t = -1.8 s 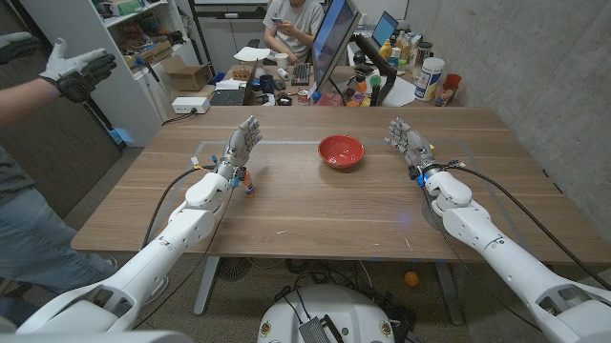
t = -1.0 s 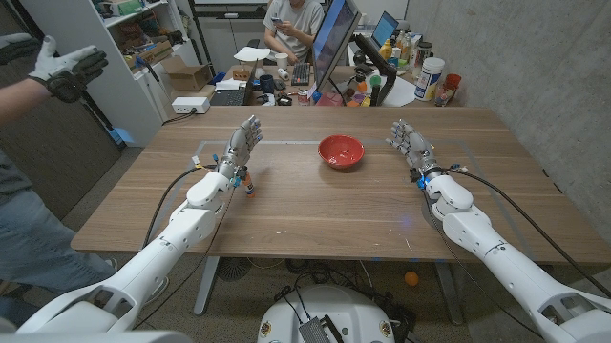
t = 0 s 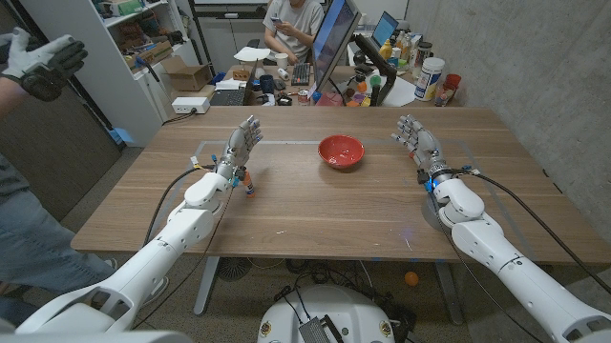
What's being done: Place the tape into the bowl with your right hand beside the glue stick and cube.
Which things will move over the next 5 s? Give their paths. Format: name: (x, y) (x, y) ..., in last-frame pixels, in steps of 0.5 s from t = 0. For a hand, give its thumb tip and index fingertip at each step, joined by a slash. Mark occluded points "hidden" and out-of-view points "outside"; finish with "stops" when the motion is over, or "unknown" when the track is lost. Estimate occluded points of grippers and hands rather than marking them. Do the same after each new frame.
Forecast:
right robot hand: (391, 135)/(409, 115) (400, 137)/(413, 118) (409, 140)/(418, 121) (415, 145)/(421, 125) (421, 150)/(424, 130) (426, 153)/(427, 138) (431, 159)/(432, 146) (431, 172)/(433, 158) (428, 187)/(432, 170) (427, 201)/(432, 179) (427, 212)/(433, 187)

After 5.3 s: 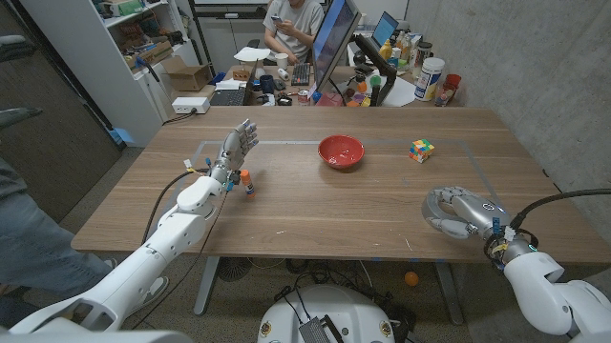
gray duct tape roll: (449, 210) (449, 210) (449, 210) (449, 210) (449, 210) (449, 210) (449, 209) (448, 207) (448, 202) (449, 198) (449, 193)
right robot hand: (428, 219)/(433, 192) (432, 224)/(438, 197) (440, 227)/(440, 199) (442, 231)/(443, 202) (443, 236)/(449, 207) (444, 234)/(449, 209) (446, 230)/(449, 210) (444, 226)/(448, 208) (442, 222)/(447, 203) (443, 219)/(448, 200) (444, 215)/(450, 196)

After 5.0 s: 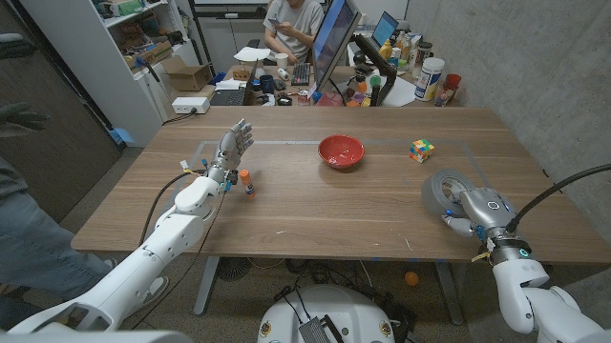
gray duct tape roll: (449, 193) (443, 185) (437, 177) (430, 172) (420, 168) (409, 163) (399, 157) (389, 152) (378, 148) (366, 142) (355, 137)
left robot hand: (230, 130)/(243, 119) (225, 130)/(239, 120) (221, 131)/(234, 120) (217, 133)/(230, 121) (212, 133)/(226, 122) (207, 135)/(221, 124) (202, 134)/(217, 122) stops
right robot hand: (444, 215)/(450, 196) (438, 208)/(444, 188) (432, 201)/(439, 181) (424, 196)/(432, 176) (415, 191)/(423, 171) (404, 186)/(411, 167) (395, 180)/(401, 161) (385, 175)/(392, 156) (375, 171)/(383, 152) (364, 165)/(371, 146) (353, 160)/(358, 141)

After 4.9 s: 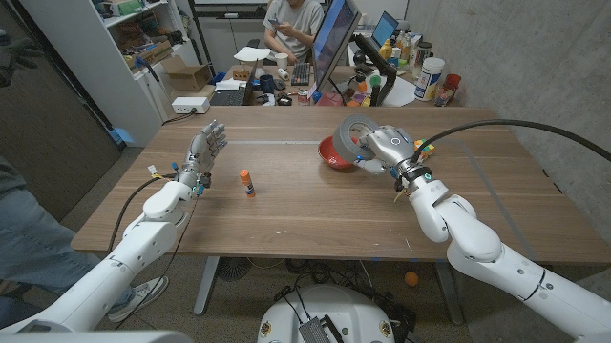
gray duct tape roll: (357, 138) (346, 134) (336, 131) (327, 128) (326, 126) (328, 128) (329, 130) (332, 133) (337, 135) (340, 138) (339, 142)
right robot hand: (355, 161)/(361, 142) (345, 155)/(348, 137) (335, 151)/(339, 133) (326, 148)/(330, 130) (323, 145)/(328, 127) (324, 146)/(329, 128) (325, 147)/(331, 131) (328, 149)/(334, 133) (333, 151)/(338, 136) (337, 154)/(341, 139) (339, 157)/(340, 141)

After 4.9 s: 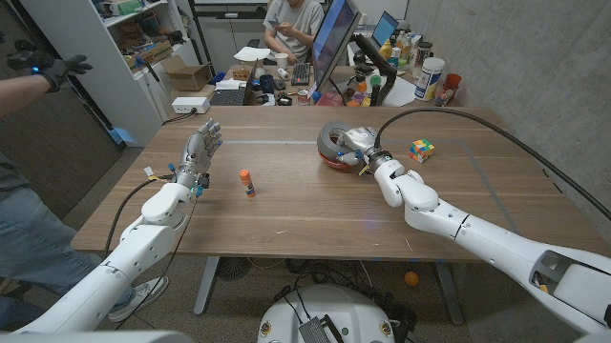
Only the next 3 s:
right robot hand: (338, 157)/(340, 142) (342, 156)/(341, 139) (342, 152)/(343, 134) (341, 148)/(341, 129) (337, 139)/(339, 123) (334, 130)/(337, 113) (333, 124)/(336, 108)

